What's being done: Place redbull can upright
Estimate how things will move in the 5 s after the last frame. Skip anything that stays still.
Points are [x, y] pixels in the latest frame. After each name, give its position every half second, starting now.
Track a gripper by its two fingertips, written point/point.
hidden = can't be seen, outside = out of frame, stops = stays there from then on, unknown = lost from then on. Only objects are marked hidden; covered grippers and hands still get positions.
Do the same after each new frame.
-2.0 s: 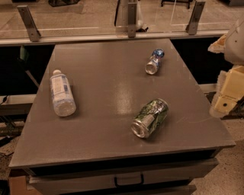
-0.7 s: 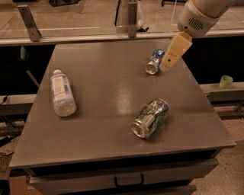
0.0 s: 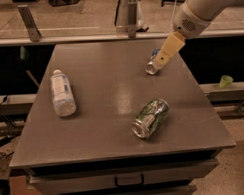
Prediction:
blue and silver Red Bull can: [155, 62] [155, 62] [155, 62] [155, 62] [155, 62] [152, 59] [150, 56] [150, 46] [146, 38] [146, 38] [148, 43]
robot gripper with yellow fingers: [156, 67]/[181, 34] [140, 57]/[171, 35] [128, 52]/[169, 40] [129, 55]/[169, 50] [134, 60]/[169, 60] [138, 56]/[162, 57] [142, 52]/[156, 53] [140, 42]/[153, 42] [135, 34]/[148, 34] [135, 36]/[148, 34] [138, 41]/[150, 37]

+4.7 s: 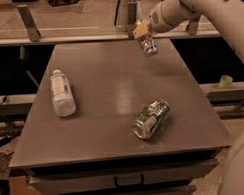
blue and silver Red Bull can: [146, 38] [150, 46] [153, 53] [156, 54] [159, 56] [162, 58] [163, 61] [164, 64] [166, 65] stops
robot gripper with yellow fingers: [135, 36]/[148, 34] [140, 43]/[151, 39] [144, 50]/[154, 43] [147, 52]/[156, 45] [151, 54]/[159, 46] [155, 55]/[161, 47] [157, 58]/[163, 50] [158, 62]/[164, 53] [159, 66]/[163, 55] [164, 74]/[166, 54] [174, 83]/[181, 49]

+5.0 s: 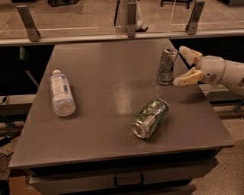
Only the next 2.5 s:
robot gripper with yellow fingers: [174, 83]/[181, 49] [194, 72]/[218, 39] [203, 67]/[235, 35] [208, 63]/[242, 31] outside outside

